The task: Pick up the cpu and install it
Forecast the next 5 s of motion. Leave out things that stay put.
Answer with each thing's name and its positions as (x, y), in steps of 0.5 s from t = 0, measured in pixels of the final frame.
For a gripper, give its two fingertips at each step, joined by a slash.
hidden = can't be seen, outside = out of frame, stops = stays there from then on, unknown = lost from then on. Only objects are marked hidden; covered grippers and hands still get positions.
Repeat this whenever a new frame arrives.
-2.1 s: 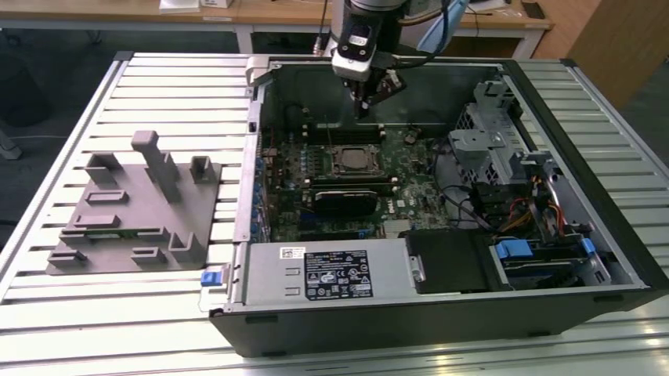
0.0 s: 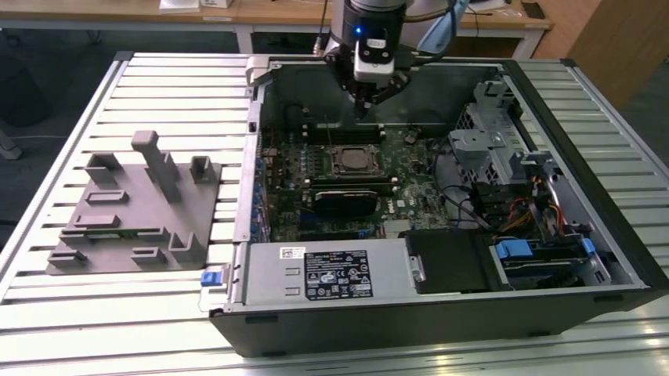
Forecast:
gripper: (359, 124)/(359, 124) (359, 124)/(359, 124) (359, 124)/(359, 124) (359, 124)/(359, 124) (359, 124)/(359, 124) (359, 125)/(358, 125) (359, 125)/(358, 125) (353, 126)/(353, 126) (343, 129)/(342, 129) (339, 131)/(339, 131) (329, 134)/(329, 134)

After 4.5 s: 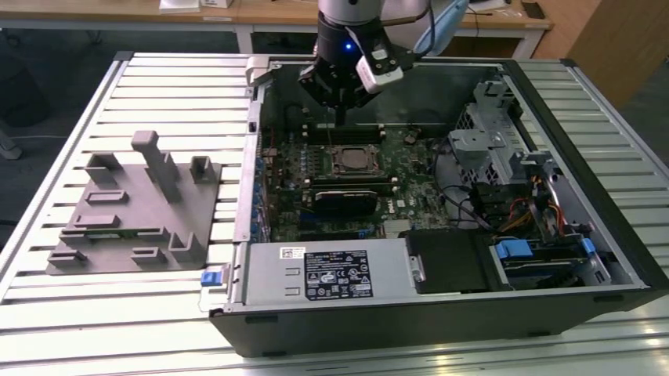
gripper: (339, 131)/(339, 131) (329, 134)/(329, 134) (329, 135)/(329, 135) (329, 135)/(328, 135) (328, 135)/(327, 135) (325, 135)/(325, 135) (324, 135)/(323, 135) (322, 135)/(322, 135) stops

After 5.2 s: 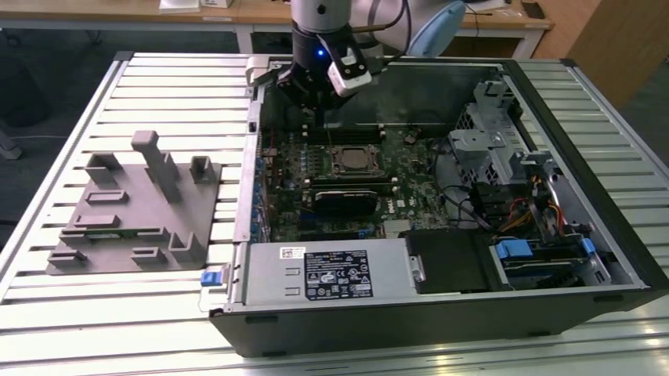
metal CPU socket lever: (329, 135) (329, 135) (330, 135) (331, 135) (333, 134) (340, 135) (349, 138) stops
gripper: (319, 131)/(319, 131) (319, 130)/(319, 130) (321, 129)/(321, 129) (326, 129)/(326, 129) (329, 129)/(329, 129) (335, 129)/(334, 129) (337, 126)/(336, 126) (338, 126)/(338, 126) (339, 129)/(339, 129) stops

